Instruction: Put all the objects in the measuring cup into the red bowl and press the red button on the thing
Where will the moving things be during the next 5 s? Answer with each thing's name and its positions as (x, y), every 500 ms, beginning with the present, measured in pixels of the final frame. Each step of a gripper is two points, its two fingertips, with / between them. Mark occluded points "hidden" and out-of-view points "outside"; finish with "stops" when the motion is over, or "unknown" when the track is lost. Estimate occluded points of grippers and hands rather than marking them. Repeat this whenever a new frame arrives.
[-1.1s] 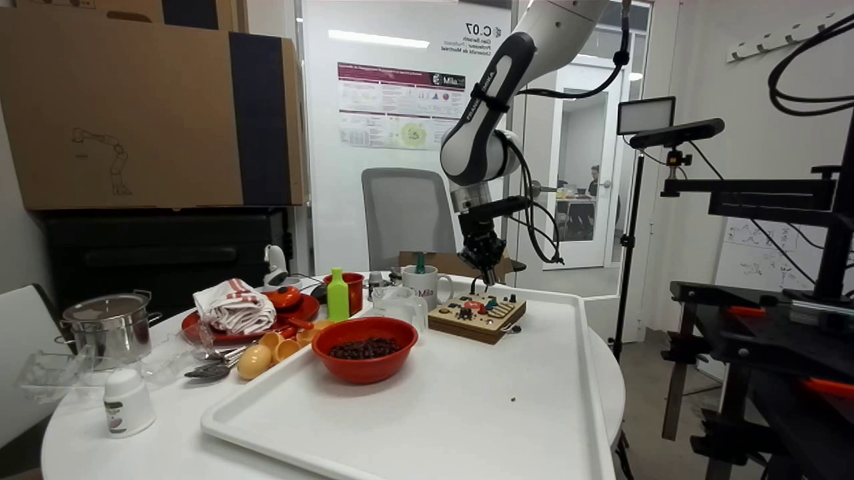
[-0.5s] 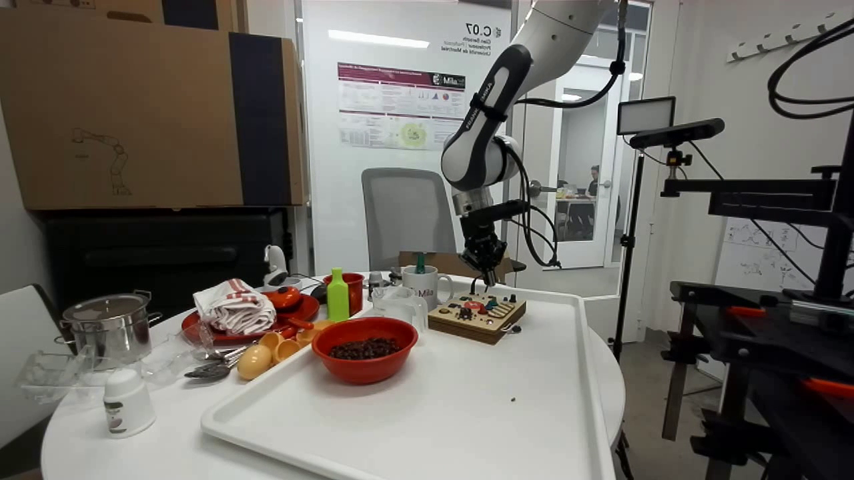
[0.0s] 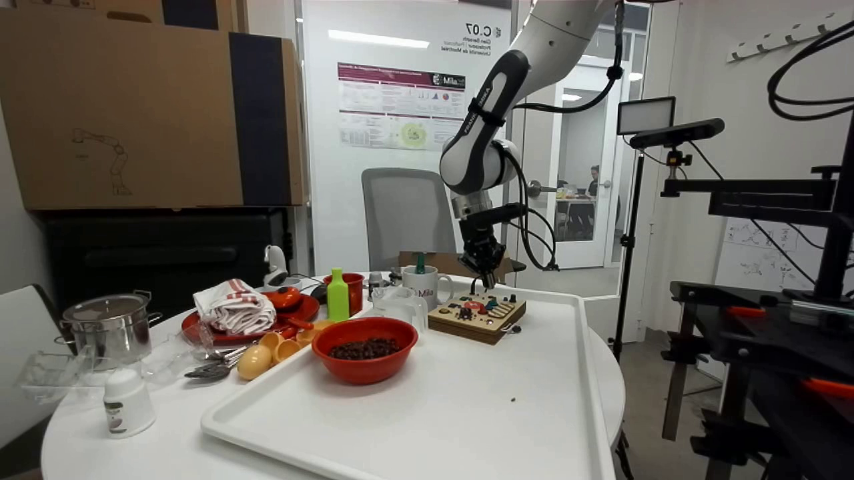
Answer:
gripper: (491, 288)/(491, 288) (491, 289)/(491, 289) (492, 291)/(491, 291) (492, 292)/(492, 292) (493, 294)/(493, 295) (493, 295)/(493, 295) (491, 296)/(490, 296) (491, 296)/(491, 296) (488, 290)/(488, 290) (487, 266)/(487, 266) (497, 275)/(497, 275)

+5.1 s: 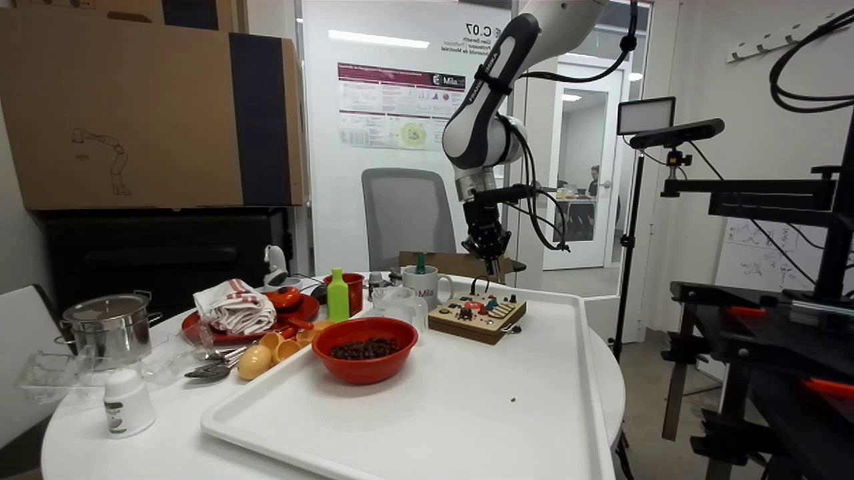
gripper: (496, 276)/(495, 276) (495, 280)/(495, 280) (500, 287)/(499, 287) (499, 291)/(499, 291) (496, 292)/(496, 292) (493, 293)/(493, 294) (492, 295)/(492, 295) (492, 295)/(492, 295) (485, 284)/(485, 284) (475, 270)/(475, 270) (464, 268)/(464, 268)

